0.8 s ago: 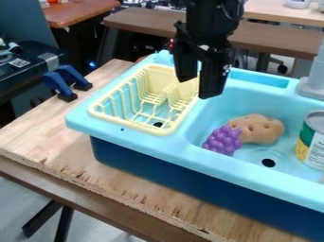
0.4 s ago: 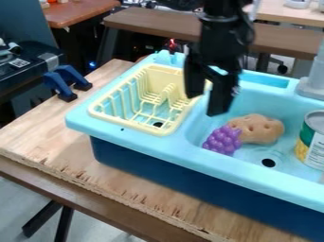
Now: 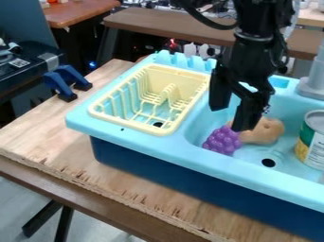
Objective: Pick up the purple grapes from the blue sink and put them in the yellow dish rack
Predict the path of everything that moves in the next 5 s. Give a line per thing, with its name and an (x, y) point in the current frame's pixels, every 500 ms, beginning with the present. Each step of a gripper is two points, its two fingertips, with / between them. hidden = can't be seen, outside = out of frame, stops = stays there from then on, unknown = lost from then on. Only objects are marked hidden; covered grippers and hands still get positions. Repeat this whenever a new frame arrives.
purple grapes: (223, 141) (223, 142) (224, 144) (225, 145) (225, 119) (204, 92) (142, 84) (124, 86) (127, 91) (129, 97) (138, 104)
black robot gripper: (219, 108)/(241, 129) (218, 120)/(241, 139) (217, 131)/(241, 149) (217, 143)/(240, 159) (220, 120)/(243, 136) (202, 94)/(226, 109) (142, 84)/(165, 97) (124, 86)/(146, 96) (124, 93)/(147, 101) (123, 99)/(148, 106) (126, 103)/(152, 111)

